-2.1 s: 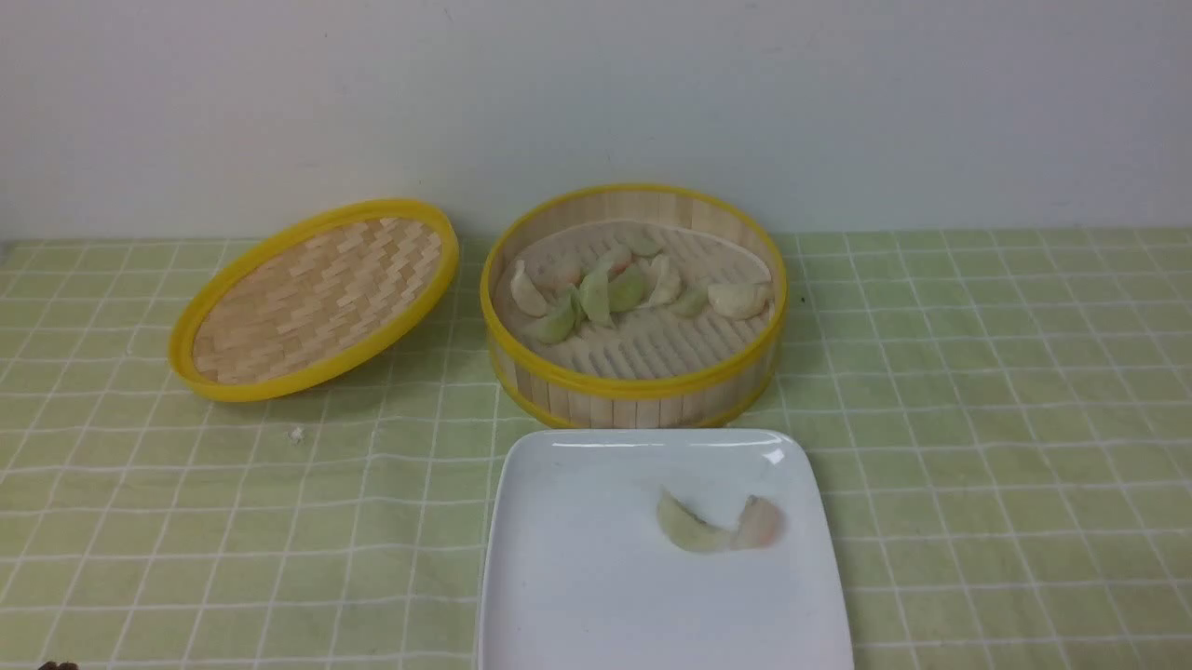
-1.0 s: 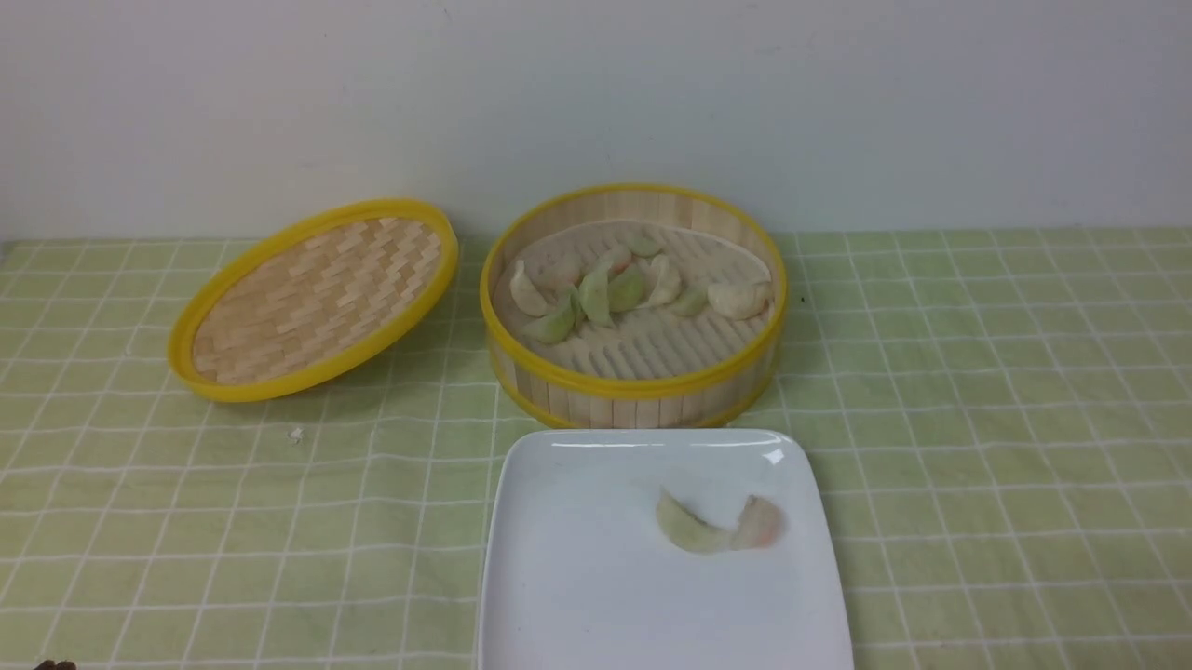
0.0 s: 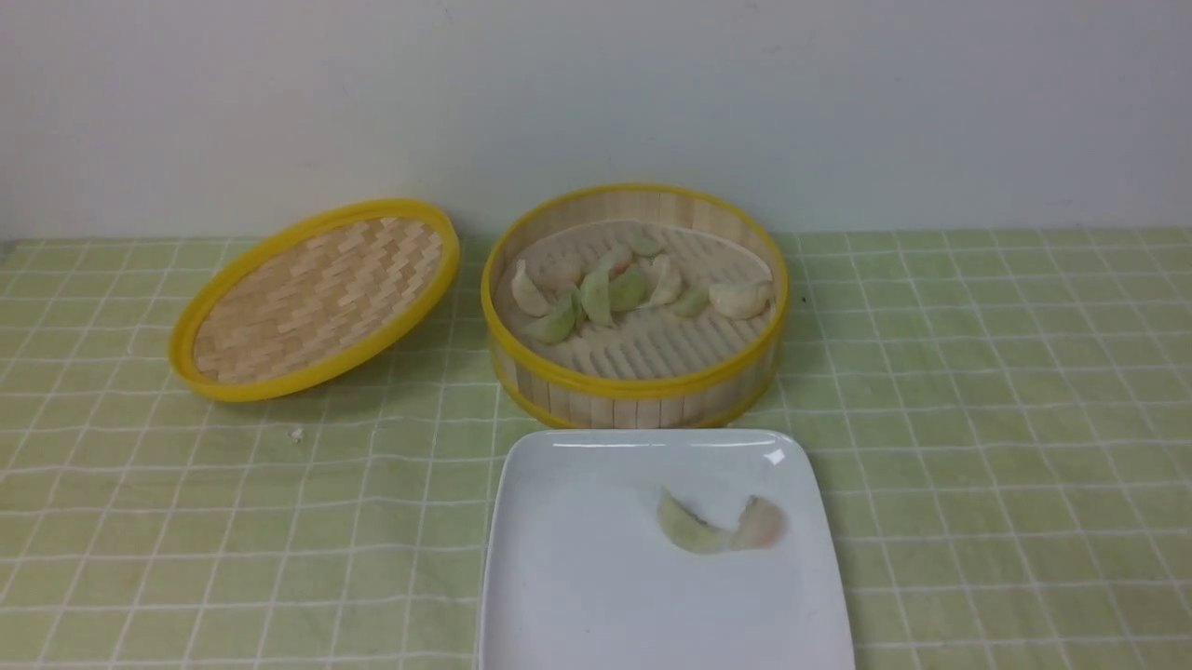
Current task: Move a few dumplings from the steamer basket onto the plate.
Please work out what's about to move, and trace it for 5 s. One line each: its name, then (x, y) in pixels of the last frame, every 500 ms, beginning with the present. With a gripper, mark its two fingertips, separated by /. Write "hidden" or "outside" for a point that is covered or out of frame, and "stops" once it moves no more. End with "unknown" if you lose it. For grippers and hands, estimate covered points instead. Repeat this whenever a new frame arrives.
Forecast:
white dumpling: (527, 290) (527, 290) (527, 290) (527, 290) hidden (546, 287) (575, 201) (633, 443) (623, 526) (605, 543) (610, 547)
robot's left gripper: outside (180, 278)/(180, 278) (458, 230)/(458, 230) (523, 239)/(545, 252) (519, 277)/(554, 301) (522, 264)/(539, 275) (536, 151)/(558, 160) (627, 436)/(646, 450) (603, 508)/(634, 532) (600, 360)/(606, 363) (336, 80)/(336, 80)
robot's right gripper: outside outside outside outside outside outside outside outside outside (1075, 340)/(1075, 340) (837, 234)/(841, 232)

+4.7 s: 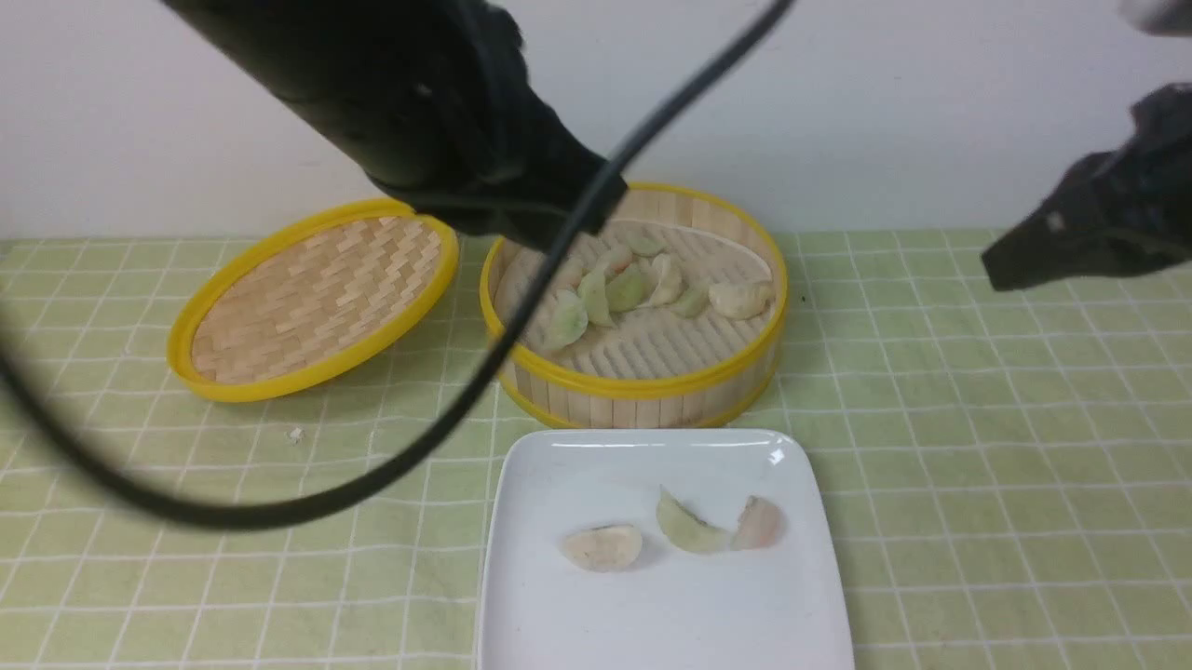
white dumpling: (739, 300) (739, 300) (739, 300) (750, 348) (761, 396) (771, 445) (746, 483) (726, 514) stops
small green dumpling: (689, 301) (689, 301) (689, 301) (690, 302) (692, 303) (693, 303) (693, 303) (693, 303) (694, 303) (714, 268) (758, 347)
robot's left gripper: (552, 231)/(552, 231) (157, 180)/(157, 180) outside outside outside outside outside stops
robot's right gripper: (998, 271)/(998, 271) (745, 230)/(761, 219) (717, 287)/(749, 256) (729, 308)/(745, 292) (691, 141)/(712, 133) (735, 428)/(757, 418) (690, 477)/(738, 462) (688, 230)/(747, 219) (679, 295)/(731, 288) (698, 289)/(716, 286) (749, 200)/(770, 196)

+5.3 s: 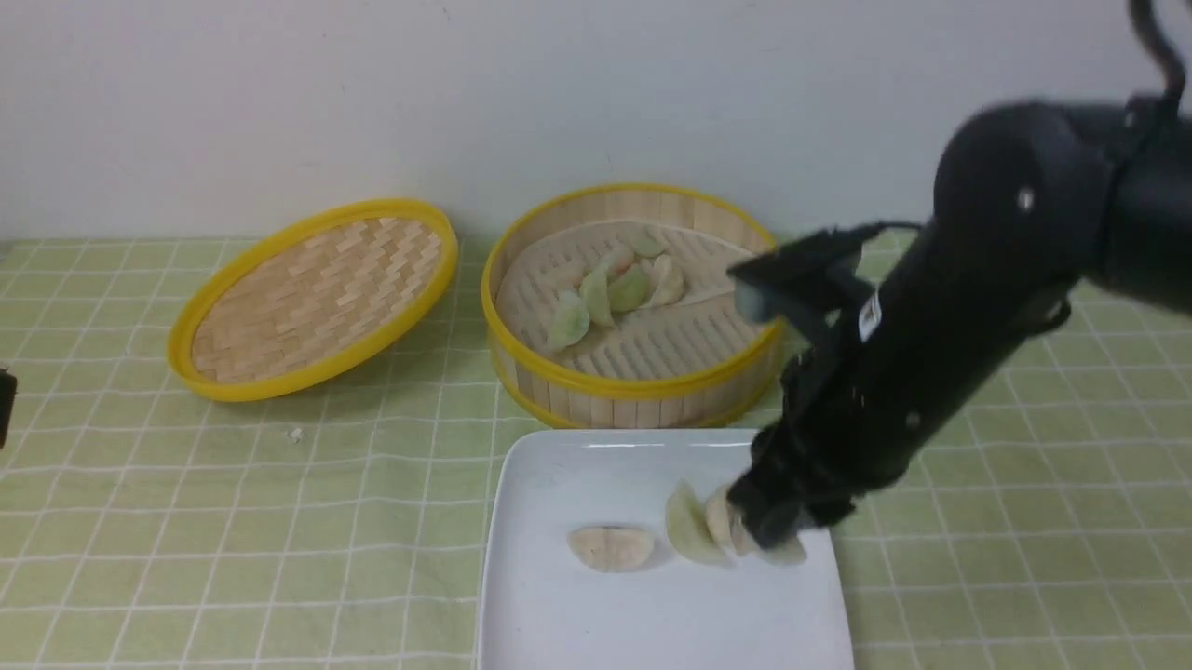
small green dumpling: (780, 543) (780, 598) stops
robot's left gripper: outside outside (3, 337)/(3, 337) (79, 194)/(79, 194) (135, 249)/(135, 250) outside outside outside outside outside outside
robot's right gripper: (765, 511)/(785, 499) (742, 602)/(782, 578) (815, 453)/(839, 438) outside outside outside stops

